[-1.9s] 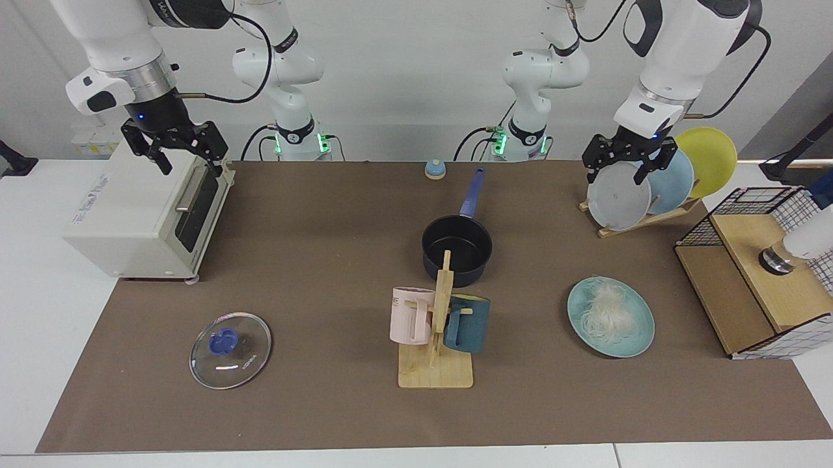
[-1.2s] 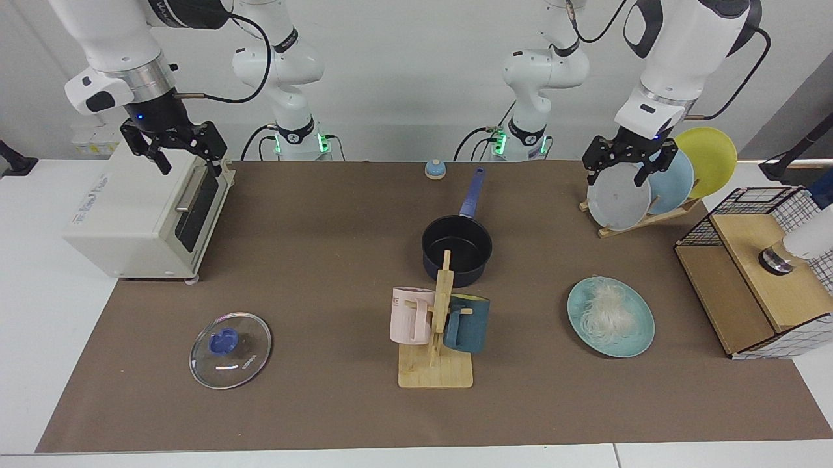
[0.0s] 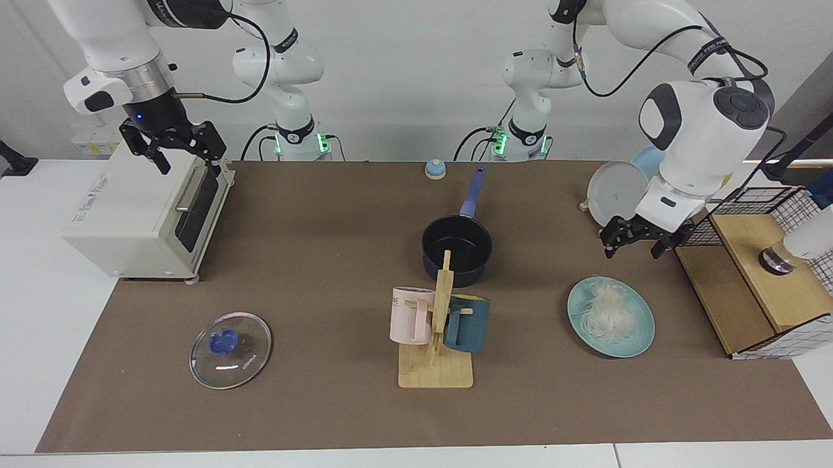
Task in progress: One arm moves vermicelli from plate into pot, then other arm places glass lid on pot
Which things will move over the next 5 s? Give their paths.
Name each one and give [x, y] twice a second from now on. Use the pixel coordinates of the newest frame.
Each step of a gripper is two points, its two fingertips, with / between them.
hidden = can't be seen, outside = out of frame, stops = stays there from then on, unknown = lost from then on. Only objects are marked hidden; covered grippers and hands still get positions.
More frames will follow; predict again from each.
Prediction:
white vermicelli bundle: [608, 313] [608, 313] [609, 317] [612, 320] [619, 323] [628, 293] [569, 263] [492, 251] [468, 254] stops
glass lid with blue knob: [230, 350] [230, 350] [230, 350] [230, 350] [230, 350] [230, 350] [230, 350] [229, 351] [222, 340] [220, 277] [255, 227]
robot's left gripper: [609, 257]/[652, 257] [599, 295]/[638, 295] [589, 312]/[626, 313] [589, 321]/[625, 322] [601, 325]/[619, 326] [610, 293]/[629, 294] [556, 257]/[573, 257] [470, 246]/[487, 245] [453, 255]/[468, 254] [448, 254]/[480, 251] [513, 259]/[551, 258]
robot's right gripper: [171, 173]/[218, 175] [170, 172]/[217, 175] [169, 244]/[219, 247] [187, 330]/[234, 329] [194, 351]/[240, 349] [204, 349]/[247, 343] [205, 346]/[247, 341] [210, 347]/[239, 344] [202, 339]/[233, 335] [200, 269]/[232, 266] [209, 209]/[241, 208]

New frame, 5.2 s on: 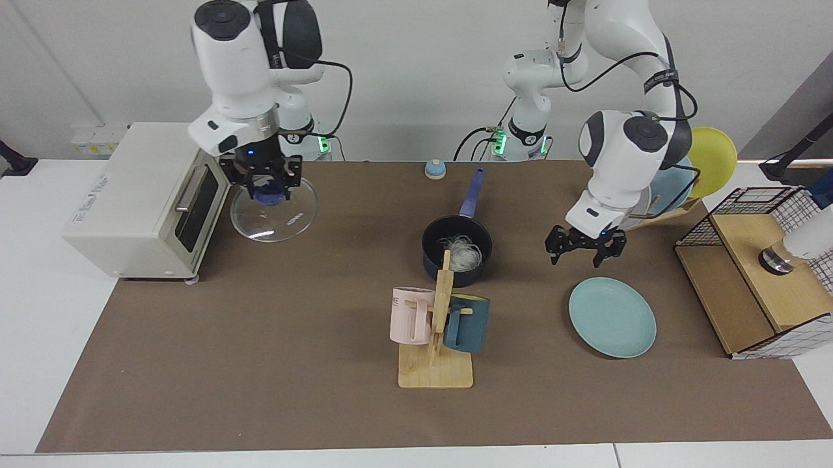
glass lid with blue knob: [273, 208] [379, 197] [442, 217] [458, 238] [462, 238] [458, 242] [455, 243] [455, 244] [454, 241] stops
robot's left gripper: [555, 263]/[594, 265] [599, 249]/[641, 253] [613, 190]/[658, 190] [602, 190]/[647, 191] stops
robot's right gripper: [259, 197]/[290, 198] [369, 181]/[398, 181] [433, 211]/[459, 210] [449, 229]/[473, 227] [452, 231]/[476, 228] [448, 235]/[472, 233] [445, 238]/[469, 236] [444, 241]/[468, 238] [444, 235]/[468, 232] stops

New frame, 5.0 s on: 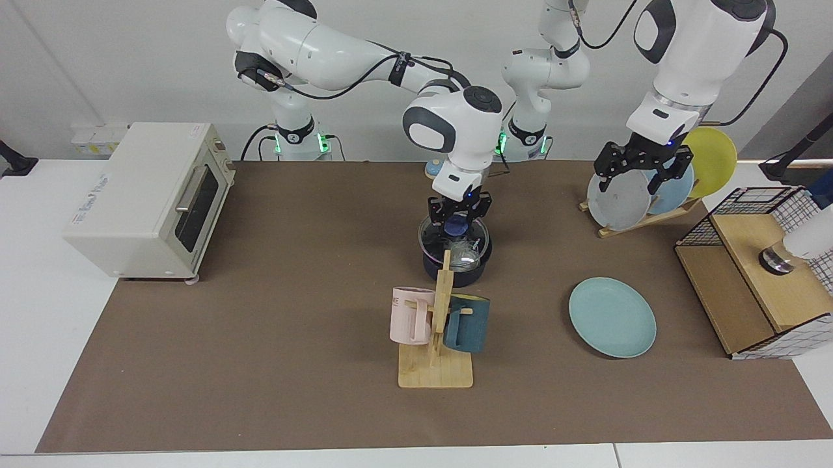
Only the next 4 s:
robot's right gripper: [443, 232]/[466, 229] [446, 234]/[470, 231] [446, 234]/[470, 231] [446, 234]/[470, 231] [442, 232]/[476, 228] [434, 225]/[471, 223] [359, 193]/[404, 199] [249, 178]/[296, 185] [214, 162]/[261, 170]

